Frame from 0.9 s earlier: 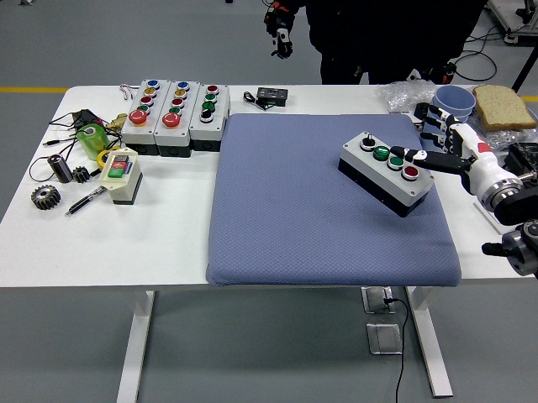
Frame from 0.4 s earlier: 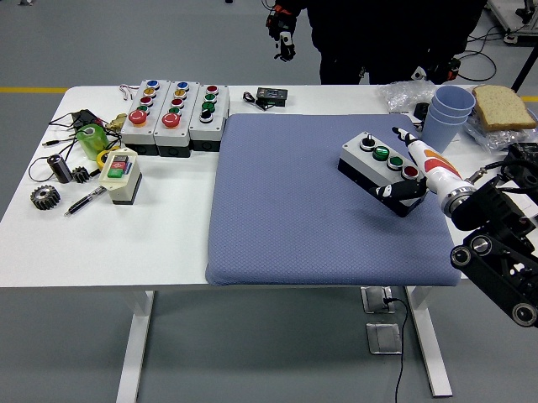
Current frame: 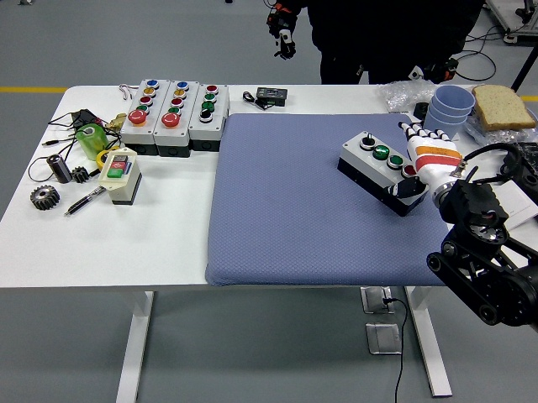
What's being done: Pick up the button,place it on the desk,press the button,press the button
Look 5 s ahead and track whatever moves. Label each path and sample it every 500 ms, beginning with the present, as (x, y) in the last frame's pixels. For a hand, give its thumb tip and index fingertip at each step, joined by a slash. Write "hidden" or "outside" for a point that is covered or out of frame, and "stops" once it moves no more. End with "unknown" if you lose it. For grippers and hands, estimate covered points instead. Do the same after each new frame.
grey four-button control box: (386, 174) (386, 174) (388, 174) (376, 152) (338, 174) (318, 212) (329, 214) stops
white five-fingered robot hand: (386, 191)/(400, 124) (376, 196)/(394, 141) (377, 194)/(395, 144) (371, 177)/(389, 122) (343, 200)/(336, 145) (328, 234)/(305, 181) (336, 240)/(321, 184) (338, 240)/(324, 183) (335, 236)/(313, 179) (345, 200)/(330, 128) (343, 233)/(346, 191)
gloved human hand on the left: (276, 55)/(286, 58) (275, 55)/(285, 58) (277, 55)/(286, 58) (274, 54)/(284, 57) (274, 54)/(284, 58) (276, 55)/(286, 58) (275, 56)/(285, 60) (274, 51)/(284, 55) (302, 38)/(313, 43) (297, 32)/(307, 37) (277, 39)/(288, 44)

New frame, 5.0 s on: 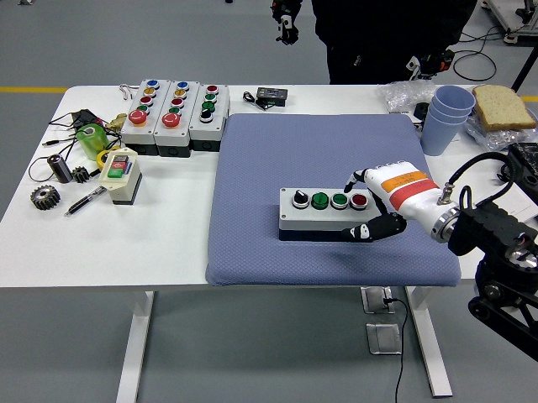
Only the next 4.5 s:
white five-fingered robot hand: (343, 233)/(346, 191) (349, 233)/(355, 195) (353, 238)/(360, 200) (345, 228)/(353, 189) (333, 230)/(342, 192) (331, 235)/(340, 197) (321, 203)/(328, 167) (314, 154)/(313, 120) (367, 81)/(353, 51) (402, 8)/(363, 2)
gloved human hand on the left: (277, 39)/(288, 44) (276, 41)/(286, 45) (277, 42)/(287, 47) (277, 43)/(288, 46) (276, 43)/(286, 46) (276, 44)/(286, 48) (276, 45)/(287, 49) (279, 46)/(290, 52) (293, 18)/(271, 38) (295, 148)/(265, 174)
gloved human hand on the right: (408, 67)/(412, 78) (402, 67)/(407, 77) (402, 67)/(406, 78) (403, 67)/(408, 78) (402, 67)/(407, 78) (404, 67)/(408, 78) (407, 69)/(412, 80) (429, 81)/(434, 85) outside outside

